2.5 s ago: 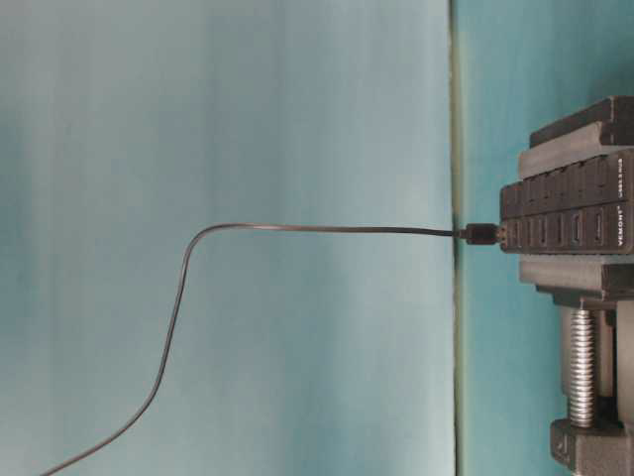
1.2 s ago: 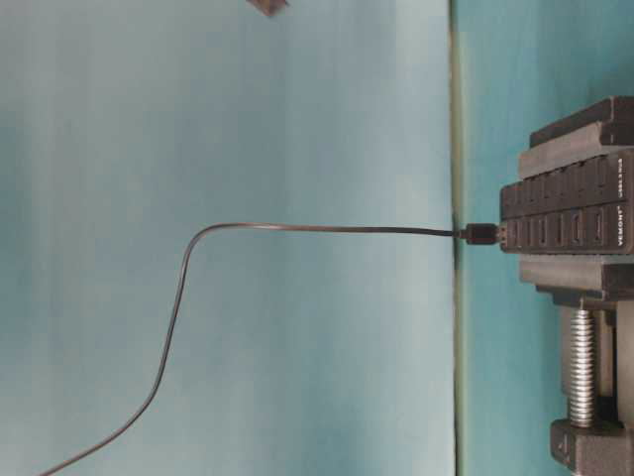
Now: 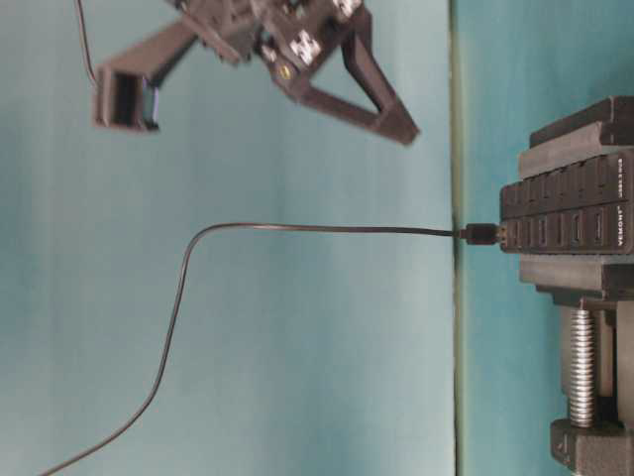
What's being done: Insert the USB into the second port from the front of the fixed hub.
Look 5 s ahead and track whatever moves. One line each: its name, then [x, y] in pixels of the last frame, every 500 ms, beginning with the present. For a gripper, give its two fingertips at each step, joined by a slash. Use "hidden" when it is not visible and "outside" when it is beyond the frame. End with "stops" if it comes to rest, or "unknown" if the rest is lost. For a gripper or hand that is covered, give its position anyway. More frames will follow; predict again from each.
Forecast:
black USB plug with cable: [484, 234] [484, 234] [484, 234] [484, 234] [484, 234] [484, 234] [484, 234] [484, 236] [463, 238] [434, 240] [412, 240]
robot's right gripper: [411, 134]/[410, 134] [434, 183]/[432, 183] [440, 204]/[438, 203] [449, 209]/[431, 206] [459, 224]/[419, 214] [485, 252]/[442, 239] [486, 252]/[448, 240] [472, 249]/[466, 247] [472, 249]/[468, 248] [438, 253]/[435, 252] [388, 245]/[386, 244]

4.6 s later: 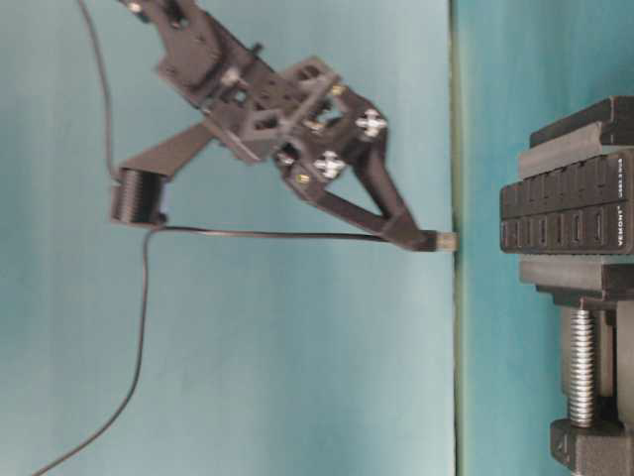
black USB plug with cable: [428, 241] [408, 240] [395, 237] [414, 240] [456, 241] [496, 238] [520, 231] [537, 228] [538, 235] [539, 230] [540, 223]
robot's right gripper: [424, 250]/[421, 249] [388, 245]/[386, 244] [380, 241]/[377, 241] [385, 248]/[383, 247] [431, 250]/[428, 250] [481, 251]/[478, 251] [512, 241]/[508, 242] [524, 241]/[520, 241] [530, 242]/[525, 242] [539, 236]/[535, 236] [537, 217]/[533, 218]

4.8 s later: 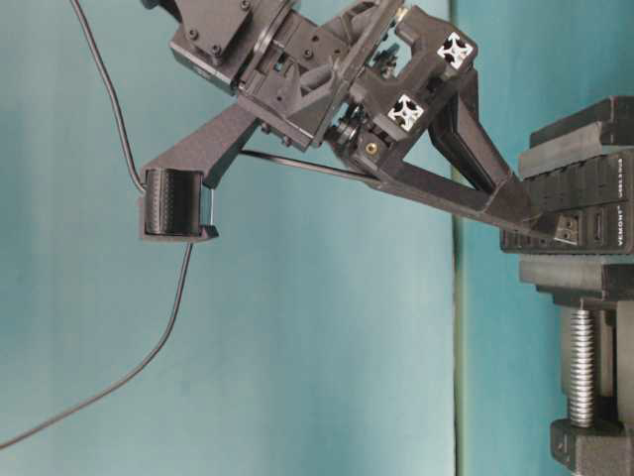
black USB plug with cable: [539, 221] [542, 225] [546, 229] [550, 230] [556, 229] stops
robot's right gripper: [538, 217]/[534, 217] [536, 215]/[532, 215] [542, 226]/[538, 226] [547, 231]/[543, 232] [568, 223]/[564, 224] [582, 217]/[576, 218] [579, 214]/[573, 215] [578, 243]/[523, 244] [587, 238]/[521, 240] [570, 214]/[508, 220] [491, 180]/[445, 191]

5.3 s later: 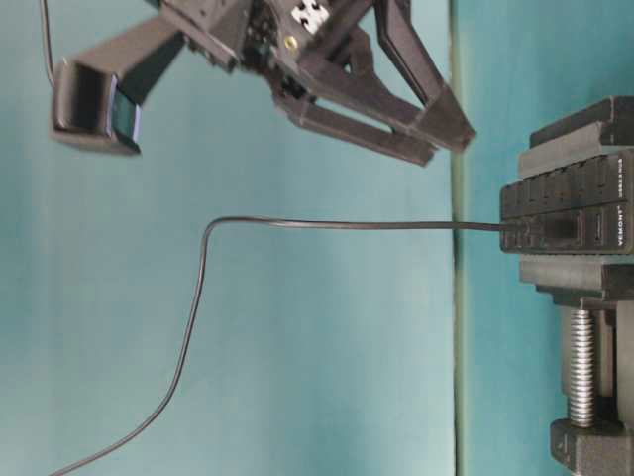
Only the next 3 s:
robot's right gripper: [478, 147]/[435, 164] [457, 118]/[419, 142] [452, 106]/[415, 132] stops

